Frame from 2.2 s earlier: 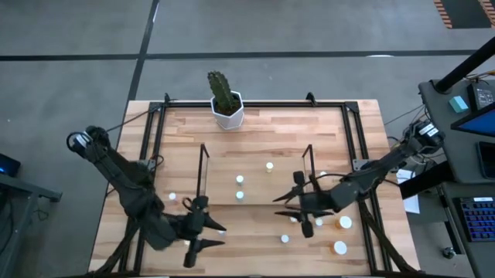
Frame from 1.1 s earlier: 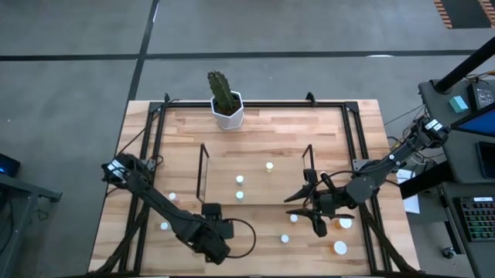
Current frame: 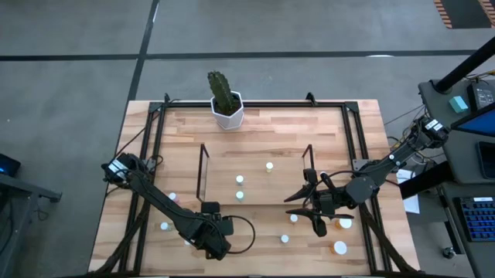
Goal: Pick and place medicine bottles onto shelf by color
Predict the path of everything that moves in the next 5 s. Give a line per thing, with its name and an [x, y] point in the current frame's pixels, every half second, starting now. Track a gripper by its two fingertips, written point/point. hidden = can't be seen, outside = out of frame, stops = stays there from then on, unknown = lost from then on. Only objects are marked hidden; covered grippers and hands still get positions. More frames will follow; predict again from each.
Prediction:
robot's left gripper: [221, 225]/[221, 234] [222, 230]/[222, 236] [233, 224]/[233, 231] [225, 166]/[227, 172] [223, 163]/[226, 168] [223, 163]/[227, 167] [220, 166]/[224, 169] stops

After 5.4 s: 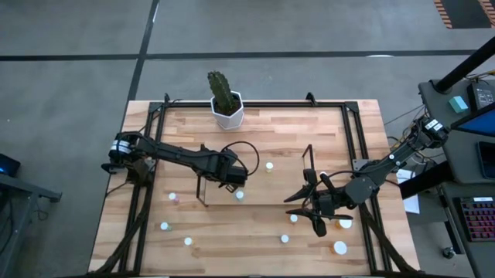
robot's left gripper: [220, 166]/[224, 171] [219, 166]/[226, 174] [225, 176]/[232, 185] [201, 235]/[204, 247] [173, 213]/[180, 222] [163, 194]/[173, 202] [167, 191]/[177, 199] [168, 193]/[176, 199] [171, 195]/[175, 199] [176, 224]/[179, 227] [210, 256]/[212, 261]

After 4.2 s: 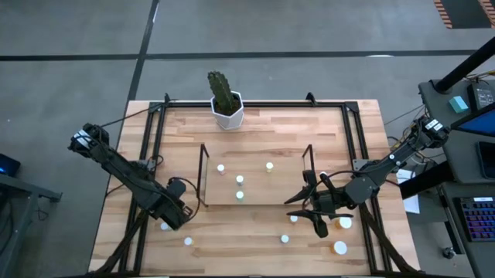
robot's left gripper: [173, 202]/[177, 205] [183, 246]/[186, 250] [225, 241]/[228, 247] [221, 204]/[224, 209] [224, 193]/[227, 198] [222, 193]/[225, 198] [222, 190]/[225, 195] [225, 184]/[228, 189] [224, 186]/[227, 190] [223, 184]/[227, 191] [224, 188]/[228, 196]

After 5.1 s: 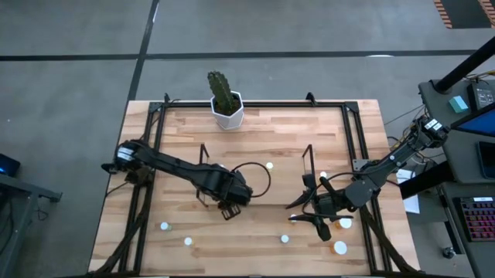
robot's left gripper: [223, 190]/[227, 198] [228, 188]/[228, 188] [226, 188]/[226, 188] [223, 186]/[223, 186] [226, 188]/[226, 188] [229, 198]/[229, 198] [228, 194]/[228, 194] [225, 192]/[225, 192] [222, 190]/[222, 190] [225, 187]/[225, 187] [223, 185]/[223, 185]

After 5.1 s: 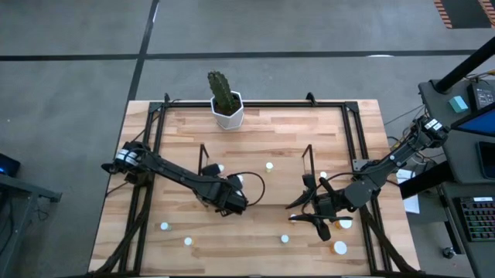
robot's left gripper: [223, 187]/[223, 187] [228, 175]/[228, 175] [229, 176]/[229, 176] [229, 178]/[229, 178] [228, 177]/[228, 177] [226, 178]/[226, 178] [241, 190]/[241, 190] [236, 241]/[236, 241] [227, 256]/[227, 256] [223, 260]/[223, 260] [220, 265]/[220, 265]
robot's right gripper: [288, 218]/[286, 210] [288, 218]/[286, 210] [288, 218]/[286, 210] [288, 218]/[286, 210] [288, 218]/[286, 210] [288, 218]/[286, 210] [288, 217]/[286, 209] [280, 232]/[277, 223] [276, 251]/[274, 242] [284, 253]/[283, 239] [286, 247]/[284, 233]

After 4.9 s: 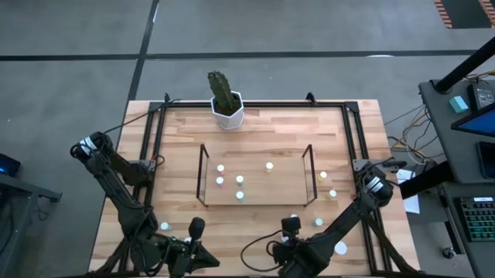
green bottle with white cap: [285, 239] hidden hidden hidden hidden hidden hidden hidden hidden [254, 196] [254, 196]
robot's right gripper: [287, 250]/[284, 235] [285, 244]/[284, 234] [284, 244]/[283, 238] [264, 222]/[264, 217] [251, 199]/[251, 194] [253, 195]/[252, 190] [253, 197]/[252, 191] [254, 198]/[252, 190] [254, 201]/[253, 190] [272, 241]/[273, 228] [288, 229]/[292, 218]

